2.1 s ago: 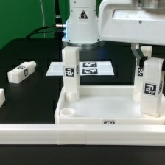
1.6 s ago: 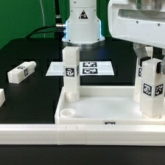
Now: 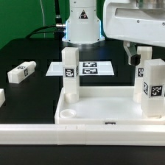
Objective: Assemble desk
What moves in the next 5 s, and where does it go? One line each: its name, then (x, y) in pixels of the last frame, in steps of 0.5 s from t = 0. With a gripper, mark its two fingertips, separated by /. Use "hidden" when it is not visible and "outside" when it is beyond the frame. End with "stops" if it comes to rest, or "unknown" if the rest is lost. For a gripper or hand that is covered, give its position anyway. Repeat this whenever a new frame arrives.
gripper: (138, 65)/outside (139, 67)/outside (140, 70)/outside (149, 70)/outside (149, 69)/outside (147, 70)/(163, 72) (150, 69)/(162, 74) (151, 68)/(161, 75) (143, 67)/outside (143, 68)/outside (142, 70)/outside

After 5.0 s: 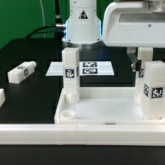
white desk leg: (154, 90) (155, 90) (155, 90) (154, 91) (152, 91) stops
gripper: (142, 70)/outside (140, 72)/outside (149, 72)/outside (148, 72)/(164, 72) (147, 71)/(162, 74) (148, 71)/(159, 75) (144, 69)/(163, 78) (140, 69)/outside (137, 72)/outside (136, 74)/outside (145, 73)/(161, 72)

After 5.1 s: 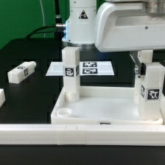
white desk leg: (151, 91) (150, 91) (150, 92) (148, 92) (150, 92) (150, 92) (150, 92) (150, 92) (150, 92) (150, 92) (143, 93)
white desk top: (108, 107) (108, 107) (109, 108) (107, 107) (107, 107) (107, 107) (107, 107) (107, 107) (107, 107) (107, 107) (103, 105)
gripper: (145, 73)/(161, 72) (143, 73)/(161, 74) (145, 72)/(160, 75) (145, 72)/(155, 76) (146, 71)/(155, 76) (136, 69)/outside (133, 72)/outside (136, 73)/outside (142, 74)/(164, 72) (144, 73)/(162, 73) (136, 73)/(153, 75)

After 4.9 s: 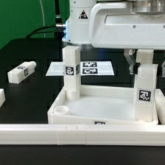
white desk leg: (146, 93) (140, 92) (138, 92) (137, 91) stops
white desk top: (104, 106) (101, 104) (101, 104) stops
gripper: (139, 73)/(156, 74) (127, 73)/(144, 76) (120, 67)/(154, 73) (81, 44)/(114, 46) (74, 47)/(107, 49) (19, 60)/(47, 63) (10, 60)/(36, 62) (8, 68)/(28, 72) (2, 69)/(23, 73) outside/(17, 73) outside/(15, 73)

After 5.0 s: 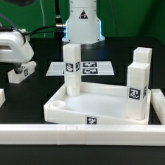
white desk leg: (22, 72) (22, 72) (22, 72) (22, 72) (22, 71) (22, 68) (23, 60) (25, 61) (26, 65) (27, 69) (28, 67)
gripper: outside/(15, 73) outside/(18, 72) (3, 70)/(22, 72) (2, 74)/(21, 77) (9, 76)/(18, 77) (9, 69)/(18, 70) (9, 61)/(18, 62) (12, 56)/(22, 57) (9, 60)/(20, 61) (16, 54)/(28, 55) (17, 45)/(30, 46)

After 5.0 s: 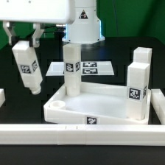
white desk leg: (28, 67) (34, 64) (42, 63) (54, 66) (54, 74) (56, 77) (55, 80) stops
gripper: (17, 45)/(30, 46) (23, 41)/(37, 42) (39, 36)/(54, 36) (46, 38)/(61, 38) (45, 48)/(60, 49) (47, 51)/(62, 52) (47, 55)/(62, 56) (41, 54)/(68, 57) (35, 48)/(68, 50) (34, 46)/(68, 48) (35, 53)/(68, 55)

